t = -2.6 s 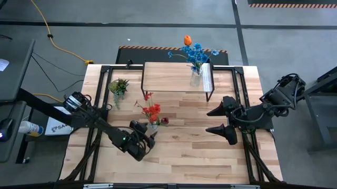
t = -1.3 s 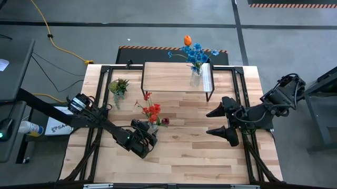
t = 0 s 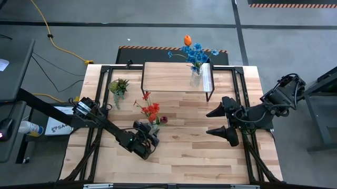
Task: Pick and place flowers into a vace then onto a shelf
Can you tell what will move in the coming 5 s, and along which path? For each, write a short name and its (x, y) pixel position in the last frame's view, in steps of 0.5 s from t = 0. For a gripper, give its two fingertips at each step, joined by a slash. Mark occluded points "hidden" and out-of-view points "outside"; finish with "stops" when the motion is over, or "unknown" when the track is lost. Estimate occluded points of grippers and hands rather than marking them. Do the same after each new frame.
glass vase with red flowers: (152, 114) (152, 114) (156, 116) (155, 115) (147, 114) (139, 113) (134, 112) (131, 110) (119, 103) (110, 90) (117, 70)
robot's left gripper: (152, 123)/(159, 129) (152, 123)/(160, 130) (156, 125)/(163, 132) (156, 122)/(163, 130) (154, 117)/(160, 127) (156, 120)/(158, 133) (157, 125)/(156, 140) (157, 125)/(156, 139) (150, 111)/(151, 126) (144, 88)/(149, 102) (146, 72)/(153, 82)
robot's right gripper: (206, 132)/(205, 116) (206, 132)/(205, 116) (206, 132)/(205, 116) (206, 132)/(205, 116) (206, 132)/(205, 116) (205, 130)/(205, 114) (205, 129)/(205, 113) (205, 128)/(205, 112) (205, 128)/(205, 112) (204, 126)/(205, 110) (204, 124)/(205, 107)

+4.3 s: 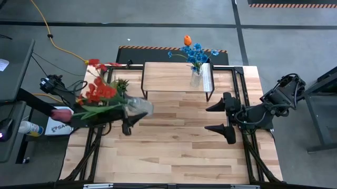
glass vase with red flowers: (107, 98) (114, 78) (121, 59) (132, 48) (141, 44) (148, 45) (152, 48) (152, 52) (151, 55) stops
robot's left gripper: (145, 99)/(148, 113) (144, 76)/(151, 88) (145, 64)/(153, 74) (148, 58)/(157, 65) (151, 56)/(160, 62) (154, 58)/(163, 64) (153, 61)/(162, 66) (154, 65)/(163, 71) (154, 67)/(163, 72) stops

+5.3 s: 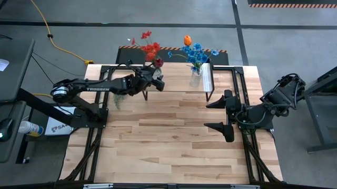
robot's left gripper: (154, 70)/(163, 75) (155, 71)/(163, 76) (154, 72)/(163, 77) (156, 73)/(165, 78) (155, 74)/(165, 80) stops

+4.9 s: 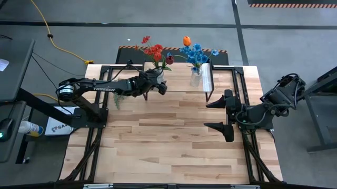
robot's left gripper: (156, 74)/(166, 81) (154, 73)/(165, 80) (151, 74)/(162, 81) (155, 89)/(163, 100) (143, 102)/(144, 117) (126, 105)/(121, 121) (122, 112)/(116, 130) (132, 118)/(131, 136) (126, 110)/(123, 126) (131, 115)/(127, 129) (138, 109)/(134, 122)
robot's right gripper: (204, 123)/(205, 107) (204, 124)/(205, 107) (204, 124)/(205, 107) (204, 124)/(205, 107) (205, 126)/(205, 109) (213, 118)/(212, 100) (229, 109)/(226, 93) (235, 105)/(231, 89) (241, 102)/(236, 87) (246, 97)/(241, 82) (244, 106)/(236, 94)

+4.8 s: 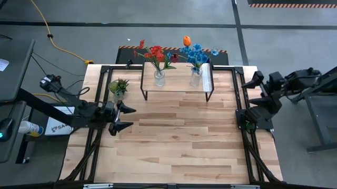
robot's left gripper: (136, 111)/(133, 124) (139, 106)/(136, 119) (140, 103)/(138, 118) (132, 100)/(129, 114) (134, 102)/(133, 115) (133, 100)/(133, 113) (134, 100)/(134, 114) (134, 100)/(134, 114) (133, 98)/(134, 111) (133, 90)/(135, 102) (135, 93)/(135, 106)
robot's right gripper: (245, 102)/(239, 88) (242, 114)/(233, 102) (238, 119)/(229, 106) (242, 121)/(231, 108) (235, 117)/(228, 103) (231, 116)/(226, 102) (226, 127)/(219, 114) (224, 127)/(218, 114) (219, 119)/(216, 106) (219, 117)/(215, 104) (220, 116)/(215, 103)

